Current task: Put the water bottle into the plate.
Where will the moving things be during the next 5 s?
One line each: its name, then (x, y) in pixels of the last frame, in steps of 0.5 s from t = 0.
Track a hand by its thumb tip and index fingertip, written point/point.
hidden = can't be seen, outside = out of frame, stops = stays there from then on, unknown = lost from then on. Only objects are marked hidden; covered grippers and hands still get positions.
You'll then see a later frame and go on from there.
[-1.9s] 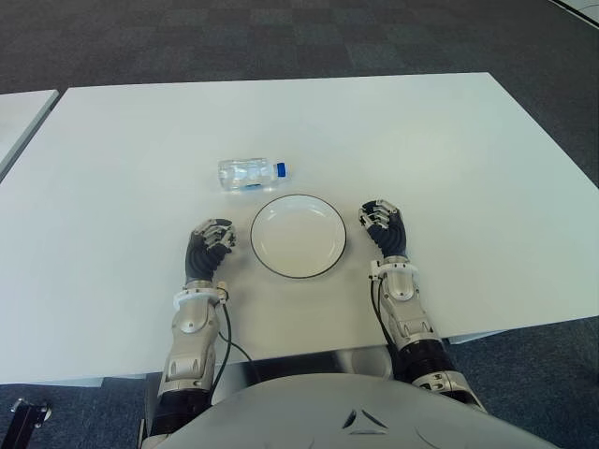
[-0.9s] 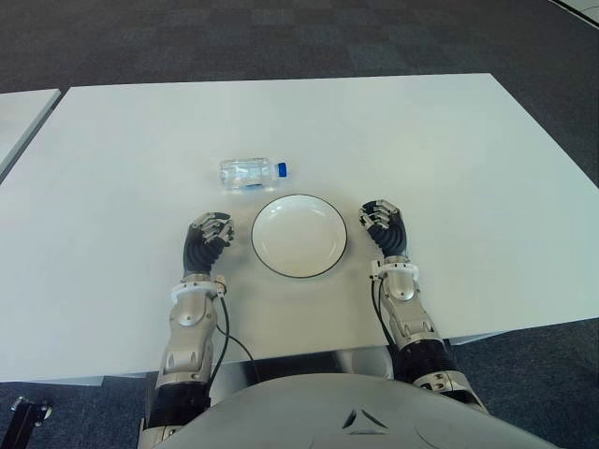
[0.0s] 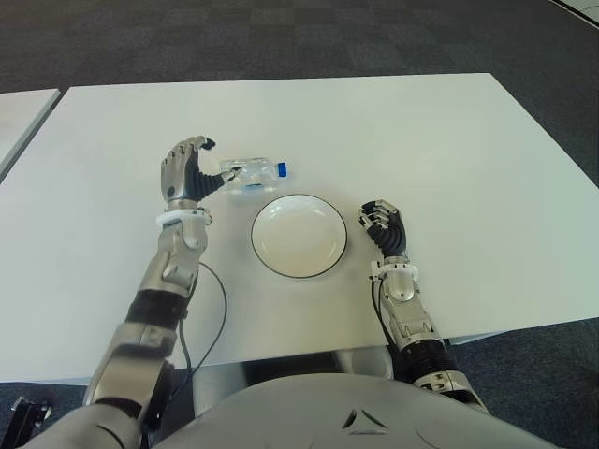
clear water bottle with blue cap: (250, 173) (250, 173) (250, 173) (252, 173) (253, 176) (251, 178) (250, 179) (242, 179) (234, 179) stops
left robot hand: (241, 168)/(213, 144) (244, 155)/(213, 119) (253, 164)/(227, 129) (261, 186)/(242, 150) (261, 195)/(250, 156) (259, 197)/(254, 155) (258, 197)/(252, 157) (248, 198)/(230, 164) (241, 197)/(216, 167) stops

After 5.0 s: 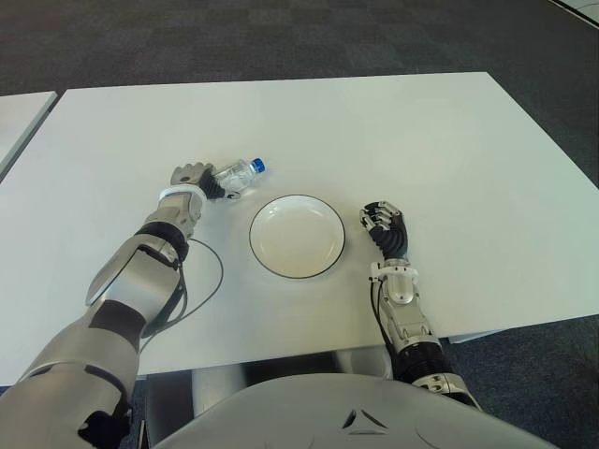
clear water bottle with blue cap: (232, 178) (239, 162) (245, 147) (252, 132) (275, 172) (295, 223) (305, 246) (309, 249) (309, 248) (309, 243) (310, 238)
white plate with dark rim: (298, 236) (298, 236) (298, 236) (298, 236) (298, 236) (301, 236) (306, 239) (308, 243) stops
left robot hand: (240, 195)/(214, 166) (246, 182)/(219, 152) (252, 169)/(224, 137) (258, 155)/(229, 123) (278, 194)/(257, 157) (291, 243)/(278, 205) (297, 264)/(289, 225) (299, 268)/(292, 228) (299, 267)/(291, 227) (298, 263)/(288, 220) (298, 258)/(286, 211)

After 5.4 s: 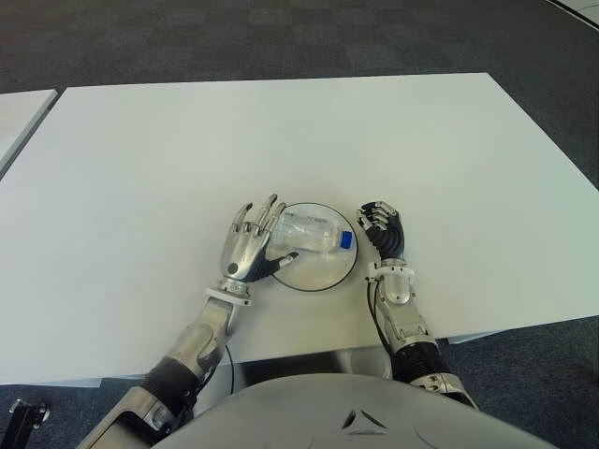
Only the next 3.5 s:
left robot hand: (298, 254)/(285, 204) (287, 239)/(260, 194) (276, 224)/(235, 184) (262, 219)/(215, 190) (243, 218)/(224, 202) (246, 219)/(236, 209) (253, 223)/(245, 215) (254, 224)/(248, 215)

